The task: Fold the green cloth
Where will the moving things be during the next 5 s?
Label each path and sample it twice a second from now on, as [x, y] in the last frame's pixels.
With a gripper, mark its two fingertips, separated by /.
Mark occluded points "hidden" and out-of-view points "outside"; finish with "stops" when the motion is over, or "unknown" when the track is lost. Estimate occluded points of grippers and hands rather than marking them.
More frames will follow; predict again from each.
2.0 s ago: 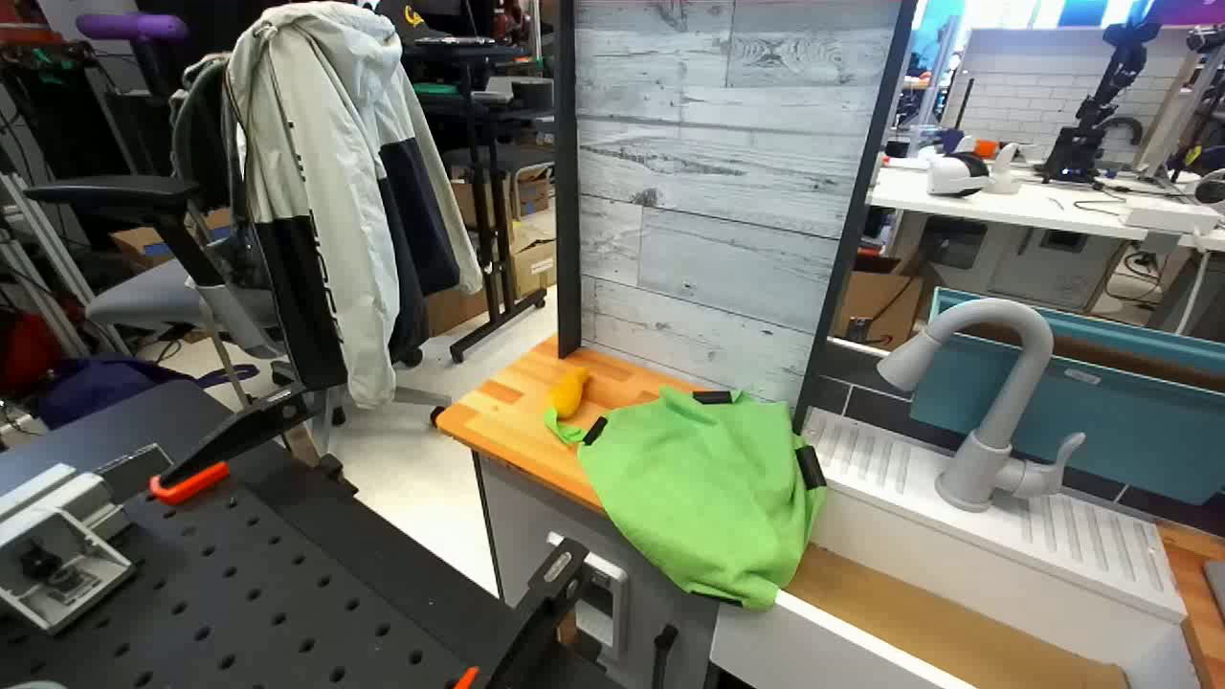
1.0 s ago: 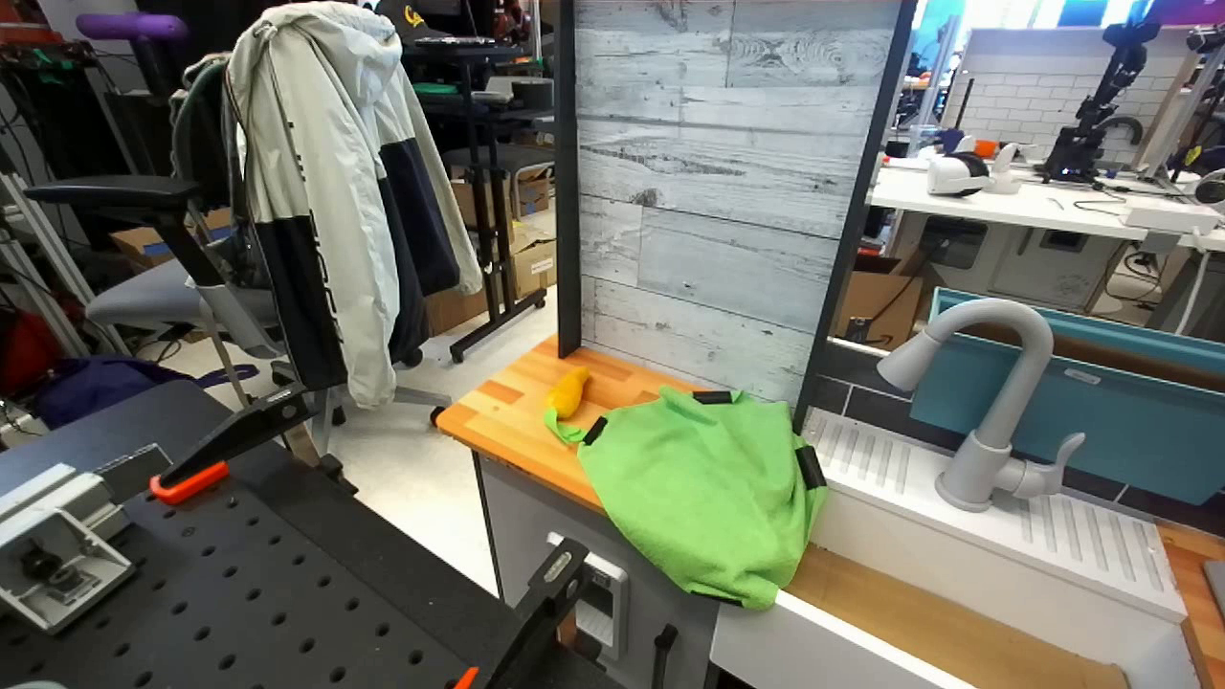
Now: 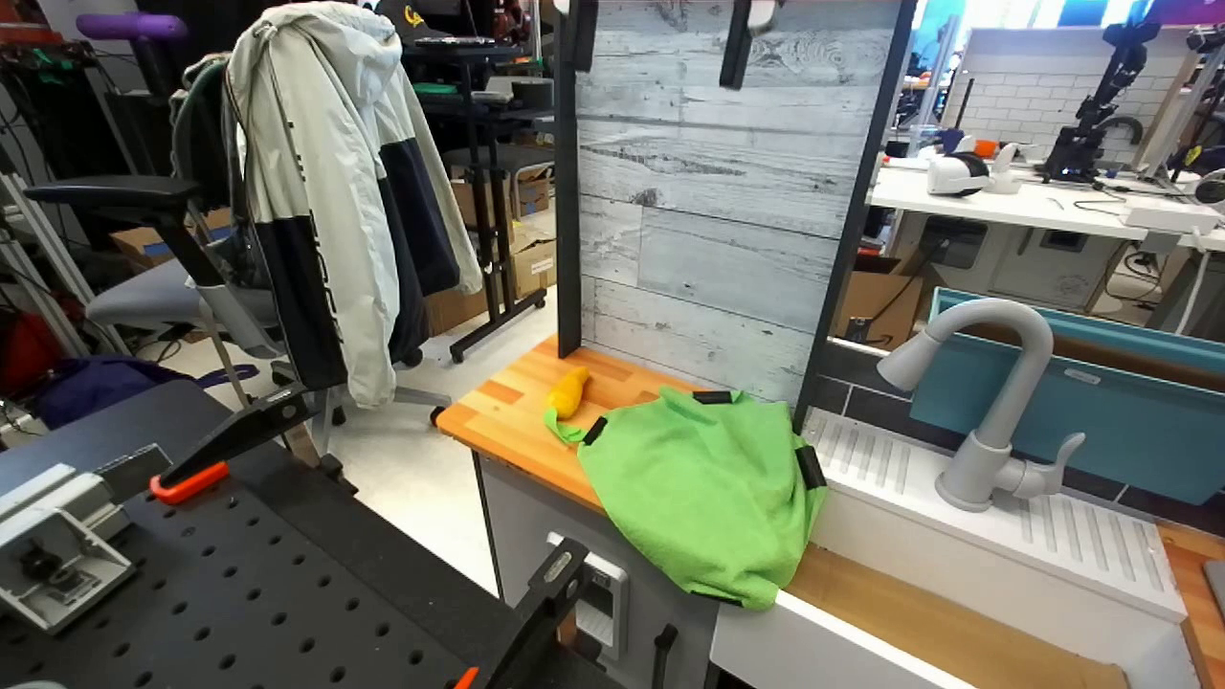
gripper: [731, 86]/[589, 71] [733, 252]/[617, 228] [702, 329]/[607, 300] [693, 371]/[611, 341] [675, 402]/[601, 375] [657, 417]/[588, 396] [641, 430]/[573, 415] [646, 443]/[580, 430] [635, 440]/[607, 435] [627, 436]/[624, 436] [614, 429]/[612, 429]

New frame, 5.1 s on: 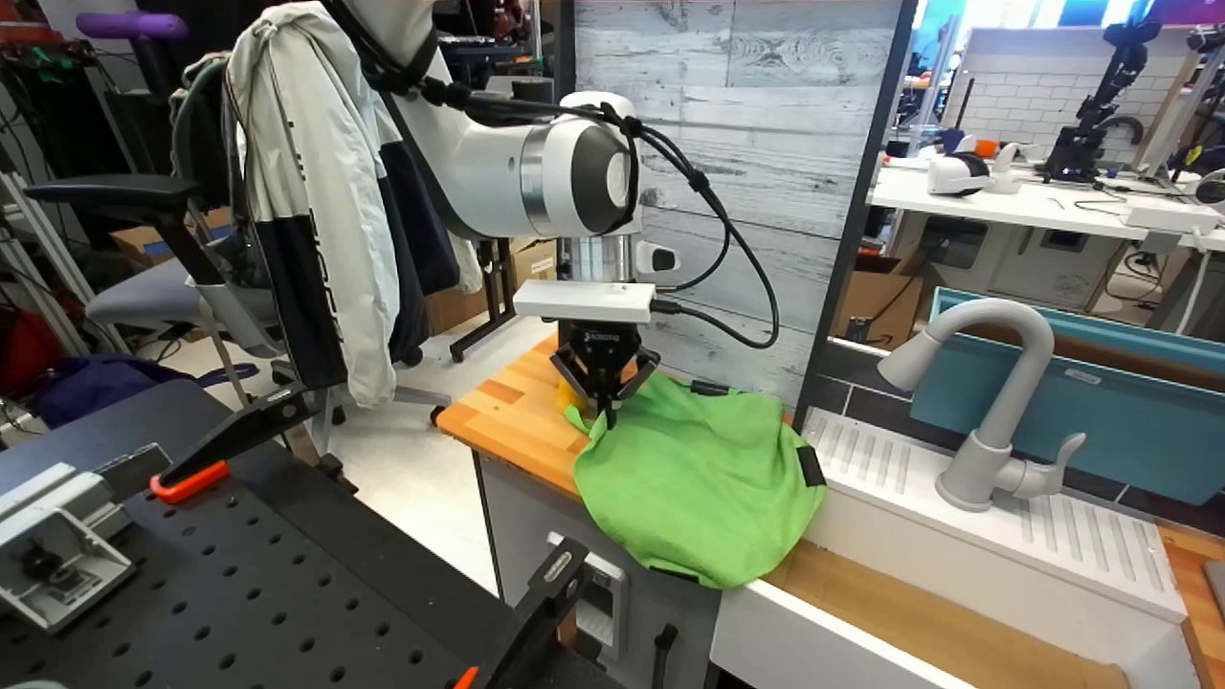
green cloth: [695, 477] [657, 457] [645, 446] [656, 451] [678, 463] [690, 474] [692, 478] [690, 482] stops
yellow plush toy: [572, 389] [560, 380] [574, 370] [601, 378] [628, 394] [651, 412] [648, 421] [646, 422] [645, 422] [638, 420] [632, 416]
gripper: [610, 426]/[607, 426] [579, 388]/[576, 388] [586, 353]/[583, 353] [637, 349]/[634, 348] [684, 371]/[680, 371] [709, 396]/[705, 395] [698, 427]/[695, 426] [696, 448]/[692, 446] [692, 468]/[689, 467] [708, 485]/[670, 463] [728, 486]/[657, 446]

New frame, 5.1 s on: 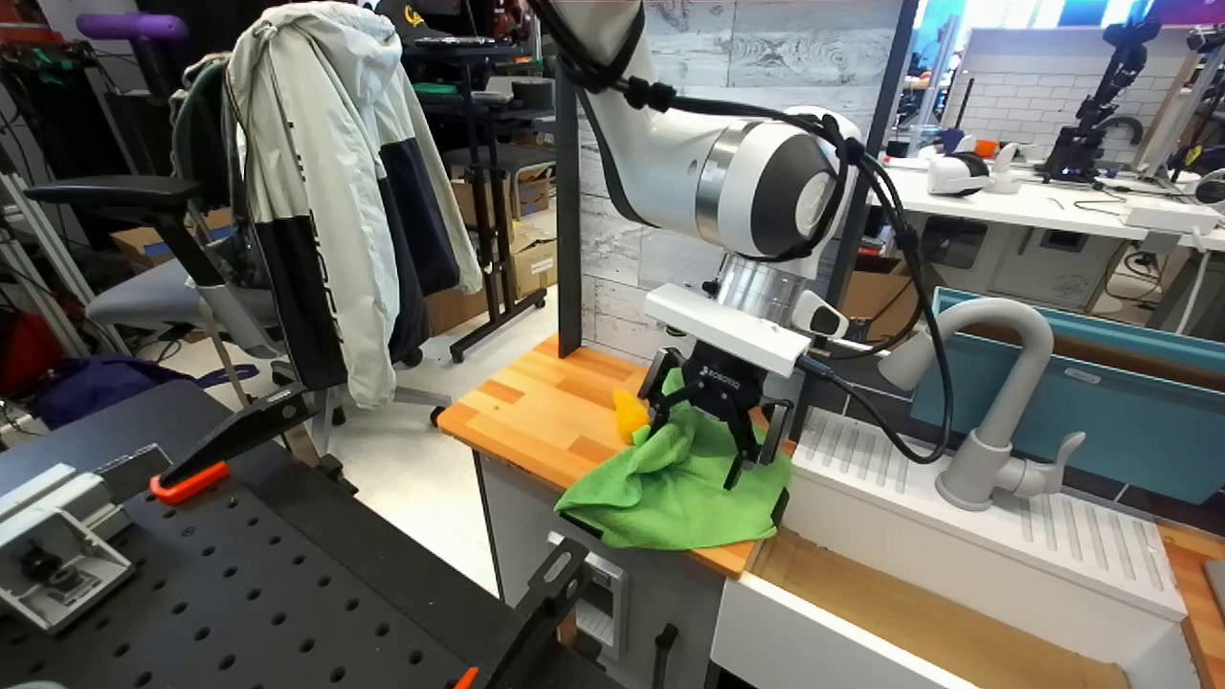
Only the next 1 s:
gripper: [728, 486]/[657, 446] [728, 486]/[657, 446] [733, 442]/[662, 408]

